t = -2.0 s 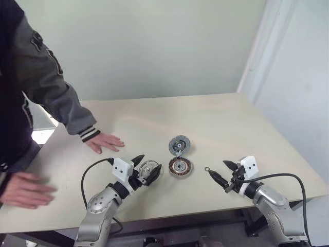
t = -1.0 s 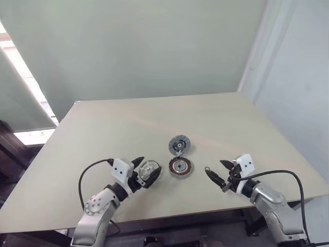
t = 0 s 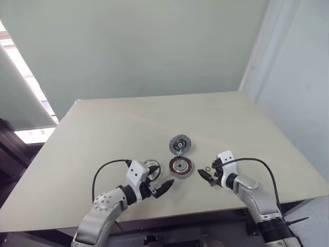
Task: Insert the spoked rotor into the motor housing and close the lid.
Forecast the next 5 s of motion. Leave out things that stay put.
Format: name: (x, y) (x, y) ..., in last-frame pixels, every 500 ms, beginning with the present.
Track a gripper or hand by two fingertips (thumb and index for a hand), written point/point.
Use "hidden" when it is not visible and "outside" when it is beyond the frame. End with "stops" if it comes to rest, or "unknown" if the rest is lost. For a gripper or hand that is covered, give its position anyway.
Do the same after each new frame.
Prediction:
right gripper: (198, 170)/(213, 163) (198, 171)/(212, 164) (200, 169)/(211, 165) (207, 168)/(209, 166) (207, 168)/(210, 165) (202, 169)/(209, 163) (199, 168)/(208, 162) (199, 165)/(207, 160) stops
hand on the right: outside (2, 212)/(4, 223) (4, 215)/(5, 225) (3, 216)/(4, 226) outside outside outside outside (3, 193)/(5, 210) (7, 196)/(8, 212) (6, 199)/(8, 215)

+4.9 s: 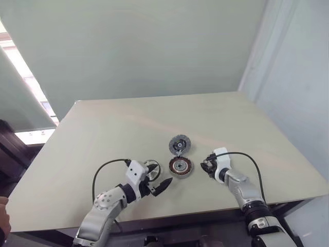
small metal ring: (206, 166) (206, 166) (206, 166) (205, 165) (205, 165) (199, 153) (191, 157) (184, 161) (178, 165) stops
left gripper: (158, 165)/(173, 178) (157, 164)/(173, 177) (157, 164)/(173, 177) (158, 164)/(173, 177) (158, 164)/(173, 177) (152, 165)/(167, 177) (151, 166)/(166, 178) stops
right gripper: (201, 164)/(208, 160) (200, 164)/(208, 159) (199, 163)/(207, 159) (203, 164)/(206, 162) (203, 164)/(205, 162) (198, 154)/(200, 152) (190, 158)/(193, 156) (183, 162)/(185, 160) (177, 165)/(179, 163) stops

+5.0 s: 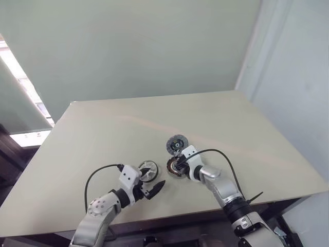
left gripper: (150, 169)/(166, 180) (150, 169)/(166, 181) (151, 169)/(166, 181) (151, 169)/(166, 181) (151, 169)/(166, 181) (151, 169)/(166, 181) (151, 169)/(167, 181) (152, 169)/(167, 181) (148, 175)/(164, 182) (153, 179)/(160, 180) (155, 181)/(158, 180)

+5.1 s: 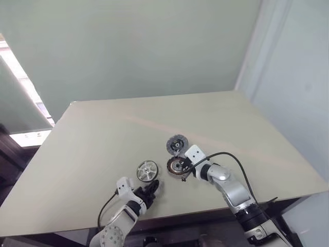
spoked rotor: (148, 171) (146, 169) (149, 170) (148, 168) (157, 170) (165, 169) (163, 171) (158, 177) (158, 176) (158, 174) (156, 167)
left gripper: (155, 181)/(158, 181) (153, 166)/(156, 167) (150, 163)/(152, 165) (145, 165)/(148, 167) (152, 163)/(154, 165) (160, 159)/(162, 162) (156, 163)/(158, 165) (154, 168)/(156, 170) (156, 171)/(158, 172) (156, 173)/(158, 174) (156, 166)/(157, 167)
right gripper: (181, 164)/(183, 162) (181, 164)/(183, 162) (181, 164)/(183, 162) (182, 164)/(184, 162) (183, 164)/(185, 162) (191, 163)/(192, 161) (190, 164)/(192, 162) (189, 162)/(190, 160) stops

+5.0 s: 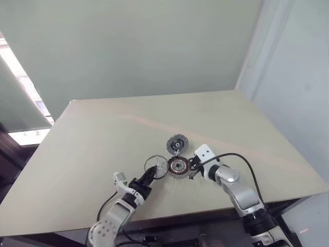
spoked rotor: (156, 167) (167, 166) (166, 169) (163, 169) (171, 163) (175, 162) (177, 162) (178, 164) stops
left gripper: (156, 166)/(157, 167) (170, 160)/(171, 162) (165, 168)/(167, 170) (162, 168)/(164, 170) (169, 162)/(171, 164) (173, 160)/(175, 162) (175, 160)/(177, 162) (176, 161)/(178, 164) (178, 161)/(180, 163) (177, 156)/(181, 160) (163, 160)/(174, 161)
right gripper: (189, 162)/(190, 160) (194, 164)/(196, 162) (194, 164)/(195, 162) (194, 164)/(195, 162) (195, 166)/(197, 164) (197, 171)/(198, 169) stops

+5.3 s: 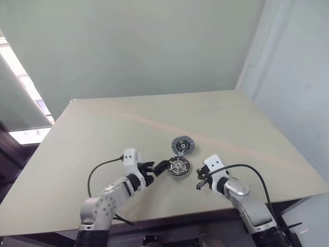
grey round motor lid: (183, 146) (184, 146) (185, 146) (185, 146) (185, 146) (185, 146) (185, 146) (185, 146) (187, 147) (192, 151) (196, 156)
left gripper: (154, 163)/(169, 162) (171, 162)/(178, 164) (180, 161)/(182, 163) (173, 153)/(174, 154) (160, 155)/(161, 156) (160, 156)/(161, 157) (160, 157)/(161, 158) (160, 158)/(161, 160) (161, 159)/(162, 161) (160, 159)/(161, 160) (158, 158)/(159, 160)
right gripper: (196, 172)/(198, 170) (196, 172)/(198, 170) (197, 171)/(199, 169) (197, 171)/(199, 169) (184, 177)/(193, 167) (185, 173)/(194, 164) (186, 169)/(194, 161) (186, 166)/(194, 160) (187, 164)/(195, 158) (187, 164)/(195, 157) (184, 168)/(192, 161)

